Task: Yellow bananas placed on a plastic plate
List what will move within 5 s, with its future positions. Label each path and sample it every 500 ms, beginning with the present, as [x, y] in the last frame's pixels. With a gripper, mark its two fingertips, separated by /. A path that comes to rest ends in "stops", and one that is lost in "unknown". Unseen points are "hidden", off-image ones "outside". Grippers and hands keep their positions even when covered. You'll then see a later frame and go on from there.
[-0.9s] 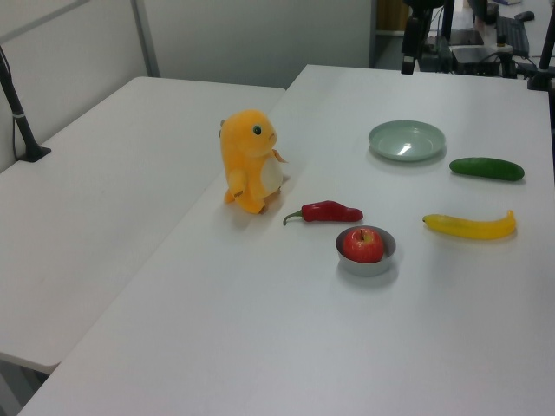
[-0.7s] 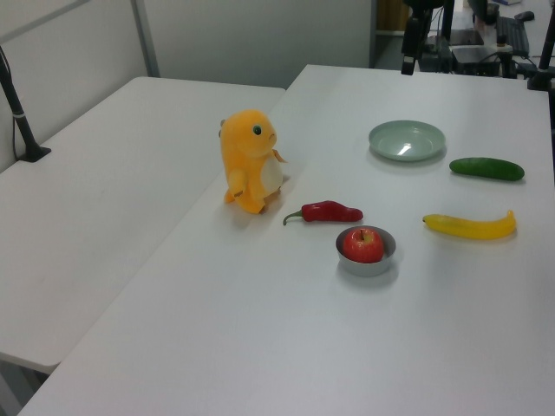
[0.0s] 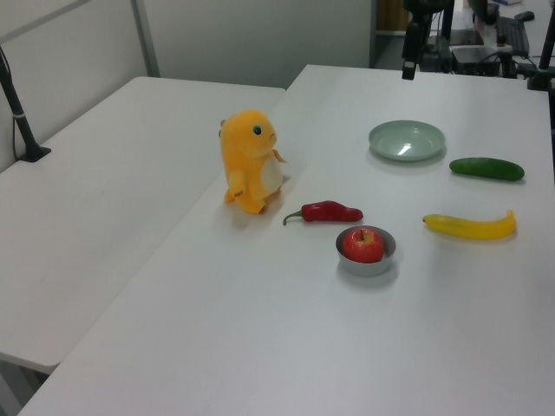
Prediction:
gripper: [415, 63]/[407, 78] [417, 69]/[409, 84] [419, 78]/[412, 93] [422, 87]/[415, 103] [419, 107]/[413, 124] [397, 132]/[392, 150] [424, 160]/[422, 181] [455, 197]/[463, 222] [466, 209]/[476, 233] [468, 219]/[477, 241] [472, 229]/[476, 237]

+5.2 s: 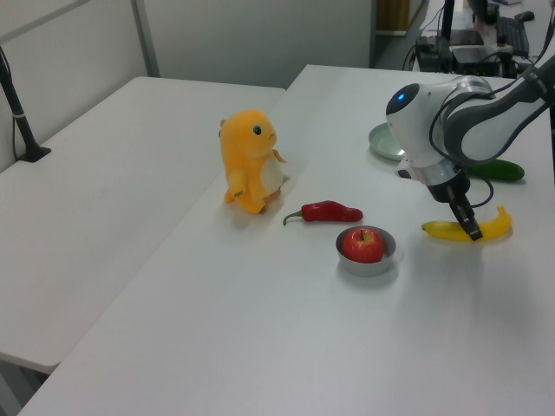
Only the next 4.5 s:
yellow banana: [468, 230] [455, 194] [441, 142] [434, 116] [424, 107] [404, 117] [402, 130] [404, 141] stops
gripper: [472, 229]/[476, 236] [460, 198]/[463, 205] [445, 144]/[447, 151] [439, 116]/[438, 121] [427, 105]/[425, 110] [404, 117]/[402, 122] [403, 132]/[400, 137] [406, 131]/[399, 143] [405, 113]/[395, 129] [417, 68]/[405, 83]

